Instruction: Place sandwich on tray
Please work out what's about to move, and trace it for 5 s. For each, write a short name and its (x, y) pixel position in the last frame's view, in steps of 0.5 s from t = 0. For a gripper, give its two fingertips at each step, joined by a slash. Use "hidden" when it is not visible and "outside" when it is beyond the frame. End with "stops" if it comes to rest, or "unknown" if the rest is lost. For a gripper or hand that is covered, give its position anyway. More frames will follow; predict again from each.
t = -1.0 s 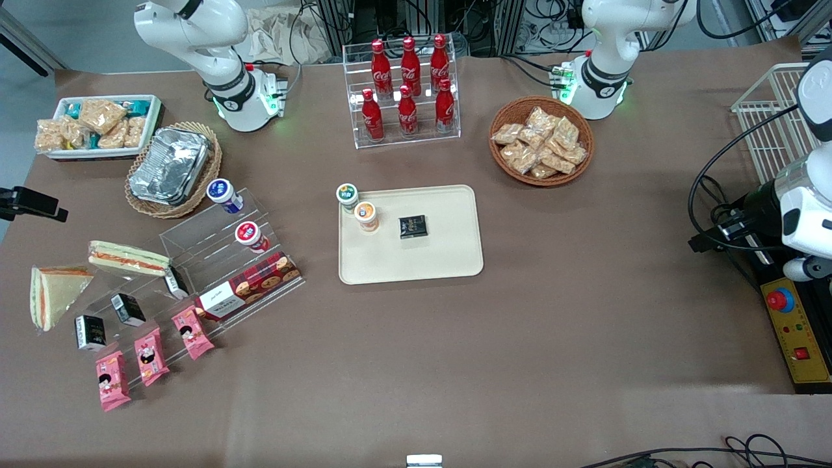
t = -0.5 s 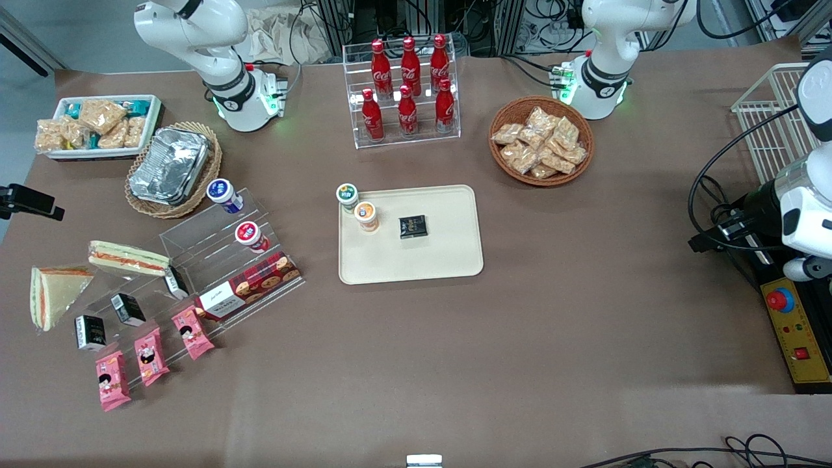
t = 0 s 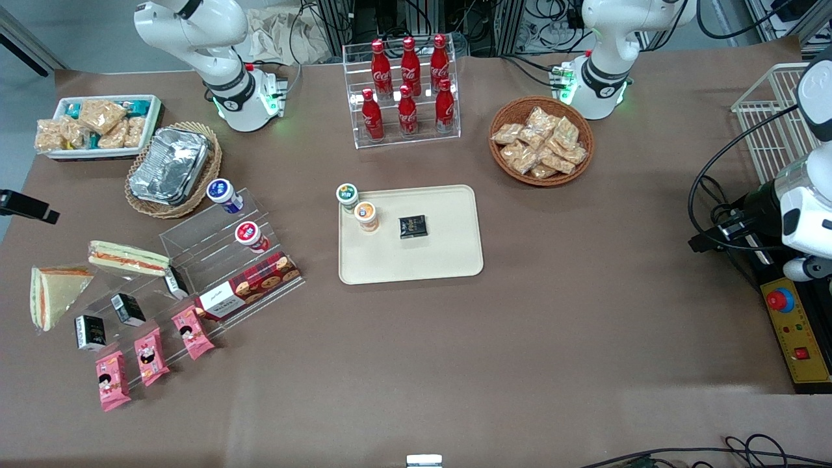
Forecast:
wrapped triangular sandwich: (56, 292) (56, 292) (56, 292) (56, 292) (56, 292) (47, 291) (43, 279) (148, 258) (299, 229) (377, 241) (397, 254)
gripper: (11, 210)/(56, 218) outside outside/(17, 272) (17, 276)/(52, 291) (45, 278)/(74, 290) (46, 287)/(60, 290) (37, 259)/(46, 258) (139, 248)/(148, 242) (272, 220)/(278, 212) (356, 237)/(358, 229) (390, 261)/(389, 254)

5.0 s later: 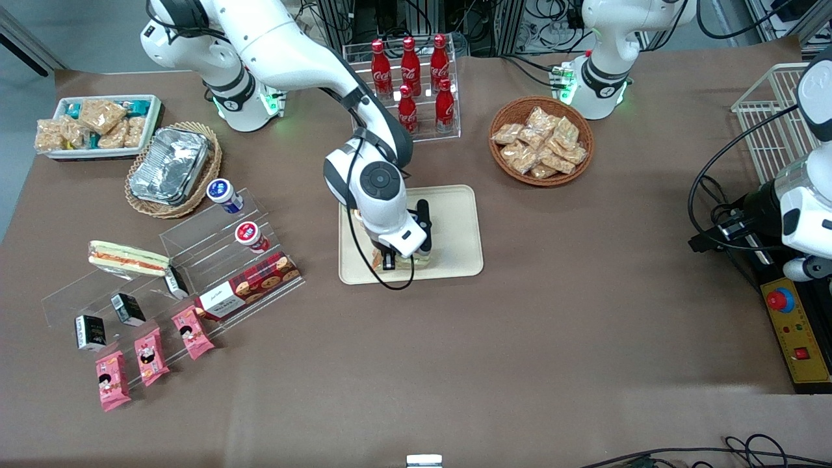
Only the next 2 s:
gripper: (390, 260)/(390, 254) (392, 262)/(392, 254) (384, 277)/(384, 246) (257, 275)/(277, 236) (106, 256)/(148, 226)

